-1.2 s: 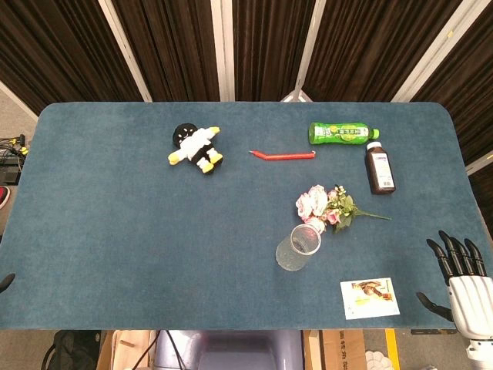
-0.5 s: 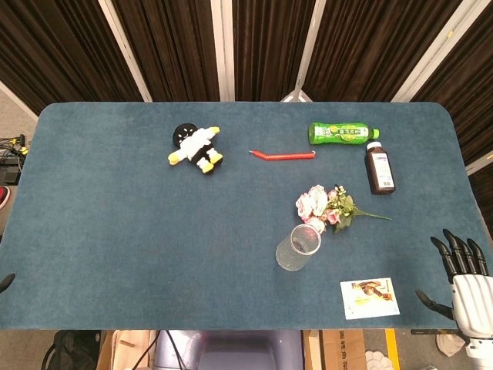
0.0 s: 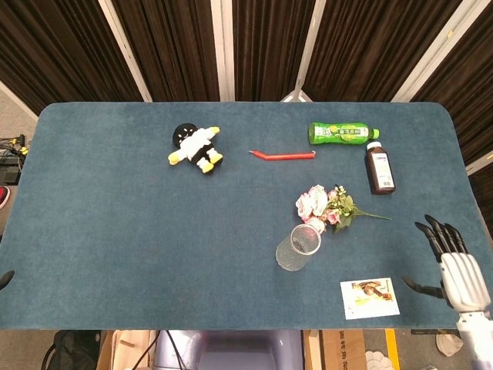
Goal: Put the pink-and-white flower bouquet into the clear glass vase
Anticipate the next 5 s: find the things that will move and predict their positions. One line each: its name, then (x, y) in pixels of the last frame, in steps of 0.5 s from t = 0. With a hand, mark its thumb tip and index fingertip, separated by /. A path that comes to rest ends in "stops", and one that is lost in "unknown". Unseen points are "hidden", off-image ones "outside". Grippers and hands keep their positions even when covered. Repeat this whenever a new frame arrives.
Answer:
pink-and-white flower bouquet: (328, 209) (328, 209) (328, 209) (328, 209) (328, 209) (328, 209) (329, 196) (338, 166) (348, 151) (338, 166) (330, 186)
right five-fingered robot hand: (403, 278)/(416, 224) (380, 254)/(379, 201) (356, 236)/(353, 186) (333, 229)/(326, 187) (326, 225)/(318, 188) (324, 220)/(319, 192) (326, 207)/(322, 181) (336, 184)/(334, 156) (353, 180)/(351, 150) (343, 203)/(341, 170) (334, 216)/(332, 187)

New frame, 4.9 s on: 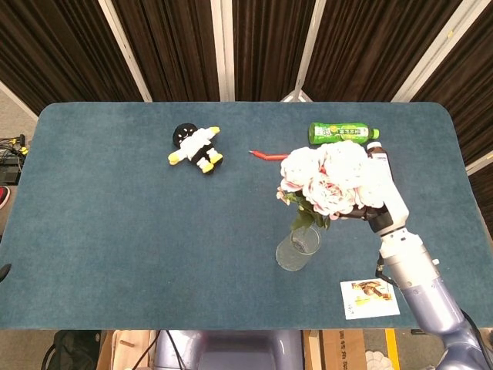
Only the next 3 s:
pink-and-white flower bouquet: (330, 183) (332, 196) (325, 210) (316, 227) (321, 231) stops
right five-fingered robot hand: (334, 214)/(331, 185) (335, 222)/(333, 195) (330, 233)/(327, 207) (324, 246)/(318, 211) (338, 260)/(327, 193) (378, 282)/(377, 217) (408, 289)/(411, 224)

